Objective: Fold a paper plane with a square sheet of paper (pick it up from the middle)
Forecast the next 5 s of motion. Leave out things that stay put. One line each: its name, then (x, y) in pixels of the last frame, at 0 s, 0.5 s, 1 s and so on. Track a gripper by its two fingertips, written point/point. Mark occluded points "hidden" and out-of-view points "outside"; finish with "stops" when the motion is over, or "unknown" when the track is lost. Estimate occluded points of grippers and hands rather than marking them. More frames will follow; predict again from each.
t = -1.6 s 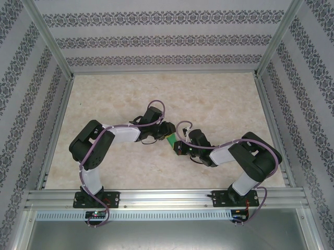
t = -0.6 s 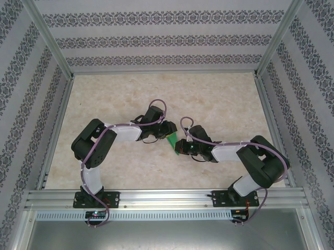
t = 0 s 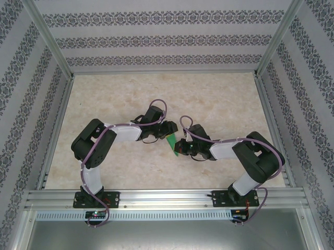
robot's right gripper: (174, 149)/(174, 149) (174, 149)/(174, 149) (173, 148)/(173, 148) (173, 149)/(173, 149) (174, 149)/(176, 150) (176, 149)/(176, 149) (172, 152)/(172, 152) (171, 146)/(173, 147) (170, 151)/(175, 152) stops

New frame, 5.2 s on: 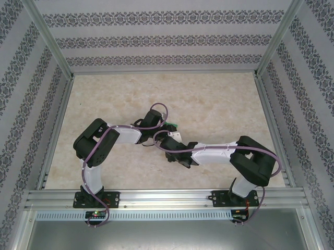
robot's right gripper: (170, 153)/(174, 152) (175, 151)/(175, 151) (172, 152)/(178, 151) (177, 144)/(179, 146) (172, 146)/(175, 148) (172, 144)/(176, 146) (173, 146)/(176, 147) (173, 146)/(174, 147) (172, 148)/(172, 148) (171, 146)/(173, 147) (171, 148)/(175, 149)

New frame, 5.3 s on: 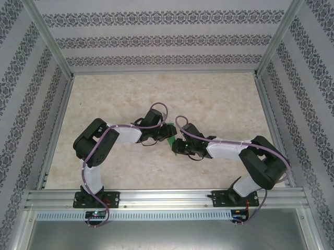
robot's right gripper: (173, 148)/(176, 149) (174, 149)/(175, 149) (175, 149)/(176, 149) (170, 144)/(171, 144) (172, 147)/(172, 147) (173, 149)/(173, 149) (172, 149)/(173, 149) (172, 152)/(172, 152) (174, 154)/(174, 154) stops

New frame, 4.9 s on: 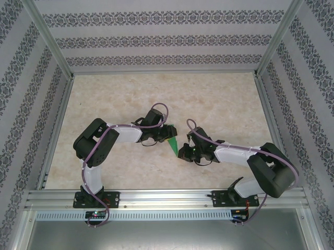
robot's left gripper: (170, 137)/(176, 135) (171, 137)/(176, 134) (171, 136)/(176, 134) (168, 130)/(173, 128) (164, 123)/(169, 121) (157, 114)/(161, 112) (173, 138)/(174, 138) (174, 138)/(174, 138) (168, 129)/(169, 129) (157, 118)/(158, 117) (173, 132)/(174, 131)
robot's right gripper: (178, 157)/(179, 157) (171, 147)/(171, 147) (173, 149)/(173, 149) stops

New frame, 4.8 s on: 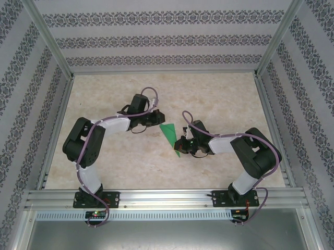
robot's left gripper: (164, 120)/(165, 120) (174, 138)/(174, 138) (174, 137)/(174, 137) (174, 137)/(174, 137) (174, 138)/(174, 137) (169, 132)/(174, 131) (157, 131)/(167, 129) (158, 129)/(171, 126) (160, 128)/(174, 126) (159, 130)/(172, 128) (160, 135)/(168, 134)
robot's right gripper: (174, 149)/(174, 149) (173, 149)/(173, 149) (174, 151)/(174, 151) (176, 155)/(176, 155) (178, 161)/(178, 161) (187, 148)/(190, 150) (177, 139)/(181, 141) (175, 140)/(179, 142) (178, 140)/(182, 142) stops

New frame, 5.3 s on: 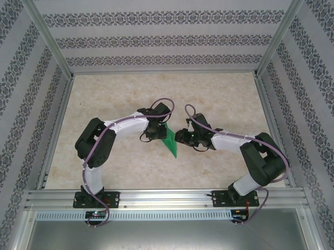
green folded paper: (169, 139) (169, 139) (169, 139) (168, 140) (168, 141) (168, 140) (168, 140) (168, 140) (168, 140) (170, 136) (174, 127)
robot's left gripper: (157, 138)/(162, 137) (158, 136)/(160, 136) (158, 137)/(160, 137) (158, 137)/(160, 137) (158, 137)/(160, 137) (158, 137)/(160, 137) (158, 137)/(160, 137) (158, 137)/(160, 137) (158, 138)/(160, 137) (154, 133)/(160, 132) (137, 130)/(143, 127)
robot's right gripper: (175, 139)/(180, 141) (171, 141)/(176, 142) (171, 140)/(176, 141) (168, 142)/(174, 144) (166, 142)/(172, 143) (167, 146)/(172, 146) (166, 146)/(173, 146) (166, 147)/(172, 147) (168, 146)/(171, 146) (172, 142)/(172, 142) (174, 133)/(175, 133)

